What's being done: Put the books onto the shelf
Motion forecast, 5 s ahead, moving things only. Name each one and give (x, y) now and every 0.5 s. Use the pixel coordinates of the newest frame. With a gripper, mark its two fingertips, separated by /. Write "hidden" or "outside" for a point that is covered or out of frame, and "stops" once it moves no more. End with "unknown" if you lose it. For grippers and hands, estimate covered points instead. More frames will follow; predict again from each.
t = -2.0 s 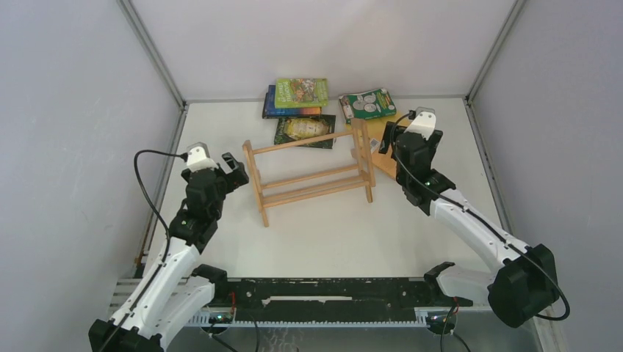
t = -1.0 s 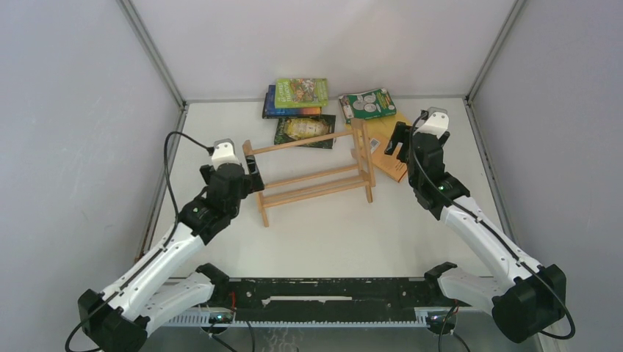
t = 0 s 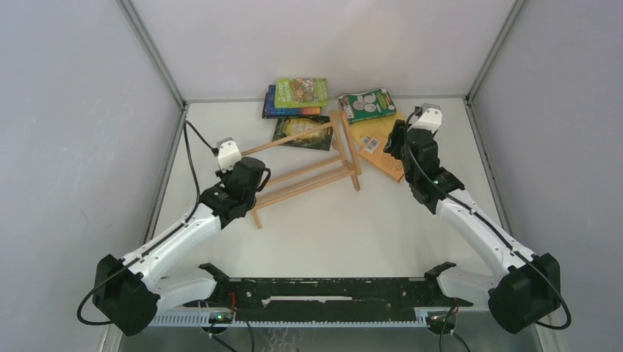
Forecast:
wooden book rack: (296, 166) (291, 168) (296, 159) (253, 146) (224, 136) (213, 141) (204, 138) stops
robot's left gripper: (237, 176)/(238, 175) (231, 176)/(233, 176) (230, 168)/(232, 167) (201, 173)/(202, 172) (181, 174)/(182, 172) (177, 176)/(178, 174) (170, 174)/(171, 172) (163, 177)/(164, 175) (167, 175)/(168, 173) stops
robot's right gripper: (392, 135)/(410, 138) (386, 125)/(404, 128) (388, 125)/(407, 128) (369, 114)/(388, 117) (349, 96)/(368, 100) (341, 88)/(358, 95) (331, 88)/(345, 97) (322, 93)/(334, 103) (321, 91)/(331, 102) (322, 94)/(332, 105) (322, 97)/(330, 108)

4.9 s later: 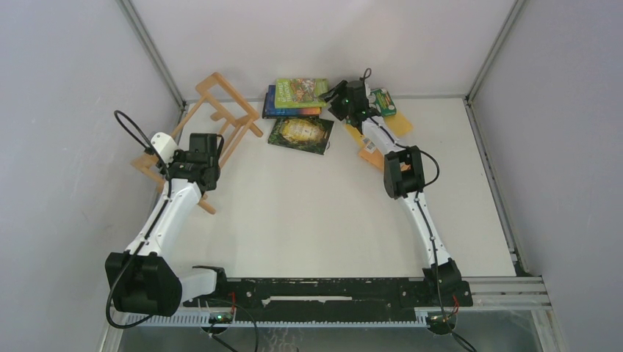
lime green book: (301, 92) (300, 92) (299, 92) (299, 93) (299, 95) (300, 99) (302, 104) (303, 109) (298, 111) (289, 114) (284, 118)
robot's left gripper: (167, 175)/(168, 173) (168, 177)/(169, 175) (168, 179)/(169, 177) (171, 183)/(172, 181) (168, 183)/(174, 171) (164, 185)/(173, 163) (164, 183)/(175, 159) (184, 173)/(199, 151) (206, 163)/(223, 142) (217, 154)/(232, 131) (221, 145)/(229, 119)
robot's right gripper: (322, 97)/(330, 108) (319, 94)/(325, 103) (321, 98)/(322, 100) (321, 99)/(322, 102) (321, 100)/(323, 102) (322, 102)/(323, 105) (325, 108)/(326, 111) (326, 110)/(328, 113) (328, 113)/(329, 116) (322, 115)/(323, 118) (316, 125)/(316, 128)

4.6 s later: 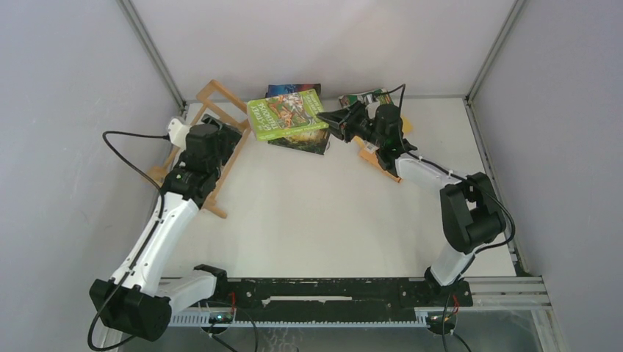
lime green book: (287, 115) (283, 119) (279, 123) (275, 127) (270, 131) (266, 137) (262, 142) stops
robot's left gripper: (219, 152)/(234, 129) (221, 145)/(229, 118) (229, 148)/(235, 122) (227, 148)/(229, 123) (222, 152)/(223, 127) (229, 149)/(231, 125) (234, 148)/(235, 129) (234, 144)/(234, 139) (235, 149)/(236, 143) (231, 142)/(232, 136) (231, 139)/(233, 134)
robot's right gripper: (319, 116)/(320, 119) (315, 127)/(316, 130) (312, 126)/(312, 129) (308, 127)/(308, 130) (304, 131)/(305, 134) (299, 135)/(299, 138) (294, 141)/(294, 144) (292, 140)/(292, 143) (294, 141)/(296, 146) (302, 145)/(307, 153) (307, 137)/(317, 135)

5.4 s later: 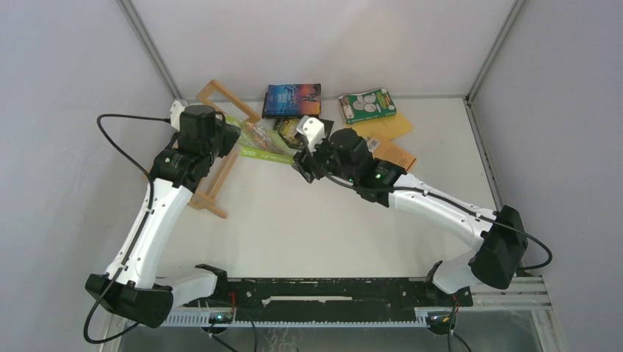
lime green book: (259, 140) (255, 142) (251, 141) (246, 139) (240, 139) (224, 145) (210, 147) (197, 148) (185, 156) (185, 171) (183, 174)
robot's left gripper: (234, 135)/(237, 129) (240, 136)/(244, 131) (244, 136)/(248, 131) (242, 139)/(247, 134) (233, 140)/(240, 130) (192, 138)/(202, 120) (153, 146)/(162, 125) (139, 150)/(149, 130) stops
robot's right gripper: (294, 163)/(305, 149) (282, 174)/(293, 153) (277, 177)/(285, 157) (273, 163)/(275, 159) (269, 161)/(271, 156) (258, 163)/(261, 157) (229, 147)/(231, 141) (212, 153)/(215, 147) (205, 164)/(207, 159) (197, 178)/(200, 173) (189, 177)/(194, 165)

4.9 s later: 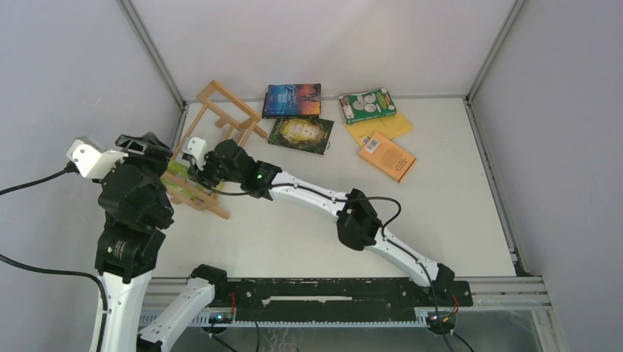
robot's left gripper: (136, 150)/(150, 132) (134, 154)/(147, 136) (148, 144)/(163, 126) (219, 118)/(235, 104) (260, 102)/(275, 89) (274, 107)/(285, 93) stops
robot's right gripper: (191, 178)/(195, 167) (191, 175)/(196, 162) (214, 145)/(224, 132) (299, 93)/(316, 90) (321, 93)/(338, 97) (313, 82)/(328, 86) (316, 96)/(329, 102) (316, 93)/(328, 101) (316, 100)/(328, 108) (314, 100)/(325, 109) (313, 101)/(322, 110)

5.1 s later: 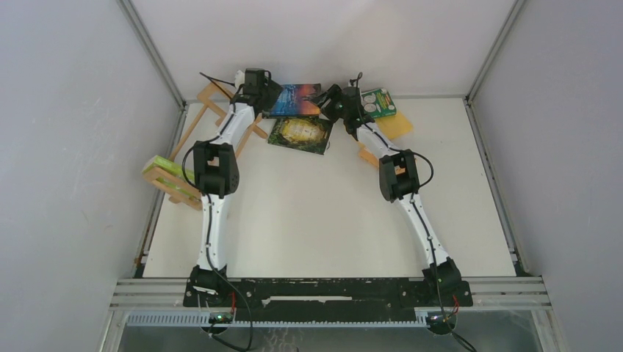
blue and orange book: (293, 100) (293, 100) (292, 100) (290, 100) (295, 102) (302, 106) (323, 111) (354, 123) (365, 145) (365, 155) (365, 155)
robot's left gripper: (273, 105)/(281, 90) (274, 104)/(281, 89) (274, 104)/(281, 89) (273, 104)/(280, 89) (272, 106)/(280, 91) (271, 104)/(279, 88) (272, 102)/(280, 86) (283, 104)/(292, 89) (284, 106)/(293, 91) (284, 122)/(290, 105) (292, 114)/(297, 96)
robot's right gripper: (313, 101)/(321, 110) (312, 102)/(321, 112) (313, 104)/(319, 112) (315, 110)/(315, 110) (321, 109)/(322, 111) (328, 112)/(330, 114) (347, 114)/(349, 116) (381, 125)/(383, 127) (389, 145)/(394, 150) (387, 136)/(399, 147) (387, 127)/(399, 138)

